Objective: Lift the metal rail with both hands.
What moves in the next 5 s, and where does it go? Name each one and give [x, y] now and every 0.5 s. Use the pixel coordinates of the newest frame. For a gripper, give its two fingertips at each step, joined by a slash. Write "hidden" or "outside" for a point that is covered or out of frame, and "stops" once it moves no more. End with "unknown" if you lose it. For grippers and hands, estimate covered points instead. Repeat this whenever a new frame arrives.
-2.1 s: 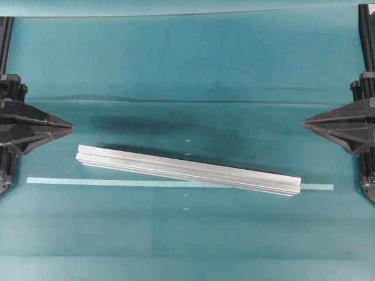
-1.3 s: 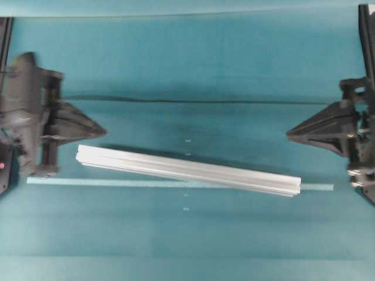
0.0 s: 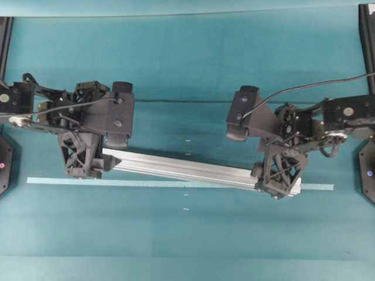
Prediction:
silver metal rail: [188, 170] [188, 170] [188, 170] [188, 170] [188, 170] [189, 170] [189, 168] [189, 159] [188, 141] [191, 126] [192, 121]
robot's left gripper: [128, 125]/[123, 167] [128, 131]/[123, 170] [130, 138]/[125, 175] [133, 144]/[128, 179] [133, 147]/[130, 179] [135, 158]/[132, 171] [134, 157]/[132, 171] [132, 146]/[130, 160] [121, 125]/[118, 142] [119, 107]/[116, 126] [120, 106]/[117, 126]
robot's right gripper: [250, 183]/[257, 150] [249, 194]/[257, 156] [246, 201]/[252, 164] [247, 202]/[253, 166] [248, 202]/[253, 167] [250, 193]/[253, 177] [250, 193]/[253, 177] [256, 186]/[259, 169] [264, 172]/[267, 153] [278, 158]/[281, 136] [279, 155]/[282, 133]

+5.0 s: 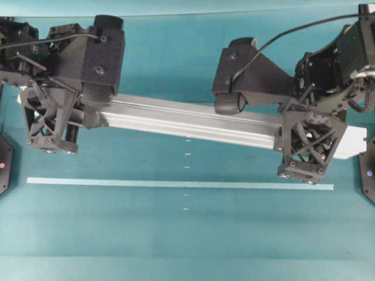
silver metal rail: [192, 121] [189, 113] [191, 123] [194, 144] [189, 154] [187, 164] [185, 167] [186, 171] stops
robot's left gripper: [120, 106]/[117, 126] [119, 118]/[116, 138] [117, 125]/[114, 144] [128, 145]/[125, 161] [129, 152]/[126, 167] [126, 159]/[124, 173] [128, 163]/[126, 176] [128, 165]/[126, 177] [129, 169]/[128, 181] stops
robot's right gripper: [279, 154]/[282, 132] [278, 128]/[280, 106] [277, 132]/[278, 111] [266, 154]/[267, 136] [256, 168]/[257, 151] [253, 178]/[253, 163] [249, 182]/[250, 167] [250, 186]/[250, 171] [250, 188]/[250, 173] [250, 184]/[250, 170] [250, 184]/[251, 169]

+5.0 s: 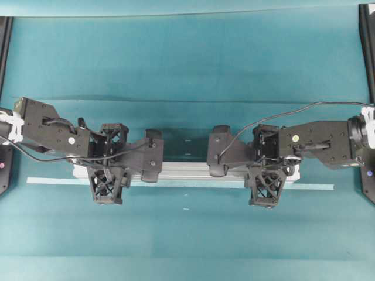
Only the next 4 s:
robot's left gripper: [131, 167]/[129, 180] [133, 167]/[131, 181] [132, 157]/[127, 192] [129, 148]/[124, 186] [123, 136]/[118, 177] [113, 122]/[108, 167] [95, 107]/[90, 156] [100, 105]/[94, 155] [100, 105]/[94, 154]
robot's right gripper: [250, 184]/[251, 169] [249, 191]/[250, 164] [245, 197]/[246, 162] [239, 189]/[242, 152] [234, 170]/[237, 129] [237, 161]/[240, 118] [271, 147]/[271, 100] [301, 142]/[298, 92] [302, 142]/[299, 93]

